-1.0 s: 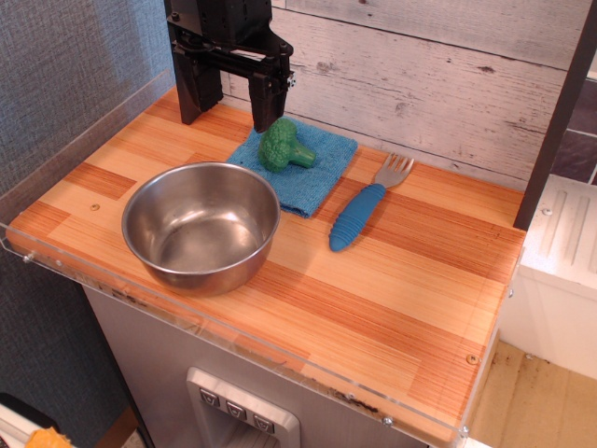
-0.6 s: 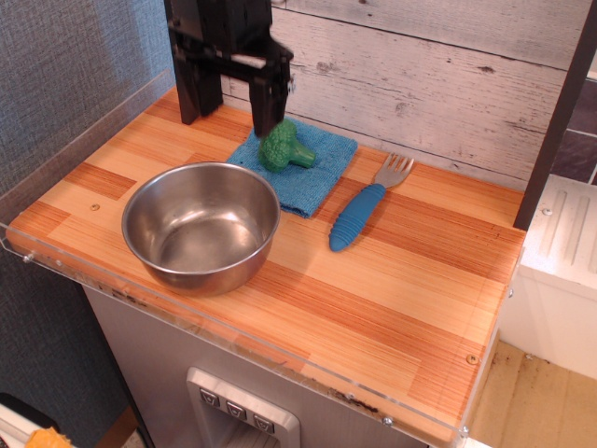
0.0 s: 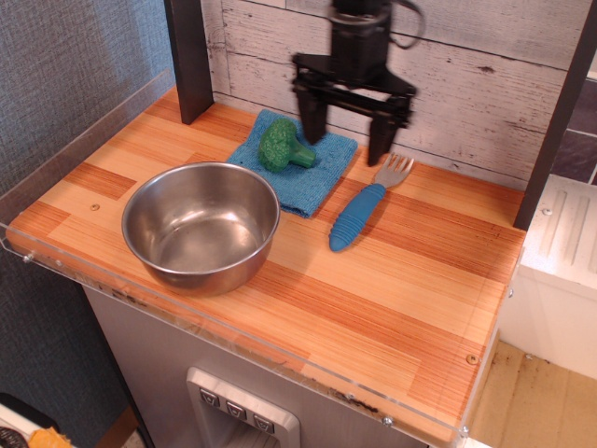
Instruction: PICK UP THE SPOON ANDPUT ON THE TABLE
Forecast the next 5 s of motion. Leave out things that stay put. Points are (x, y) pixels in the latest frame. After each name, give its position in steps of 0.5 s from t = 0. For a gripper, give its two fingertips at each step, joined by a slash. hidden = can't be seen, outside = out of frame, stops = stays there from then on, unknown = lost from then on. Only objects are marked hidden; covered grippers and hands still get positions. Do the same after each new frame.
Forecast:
fork with blue handle: (370, 201) (370, 201) (370, 201) (370, 173) (360, 122) (224, 72) (102, 83) (114, 134) (123, 175) stops
black robot gripper: (313, 143)/(374, 165) (331, 189)/(389, 213) (338, 211)/(389, 231) (348, 179)/(384, 195) (347, 125)/(378, 134) (206, 78)/(237, 86) (75, 95)/(105, 104) (87, 147)/(117, 156) (91, 179)/(128, 188) (83, 139)/(132, 151) (75, 98)/(135, 115)

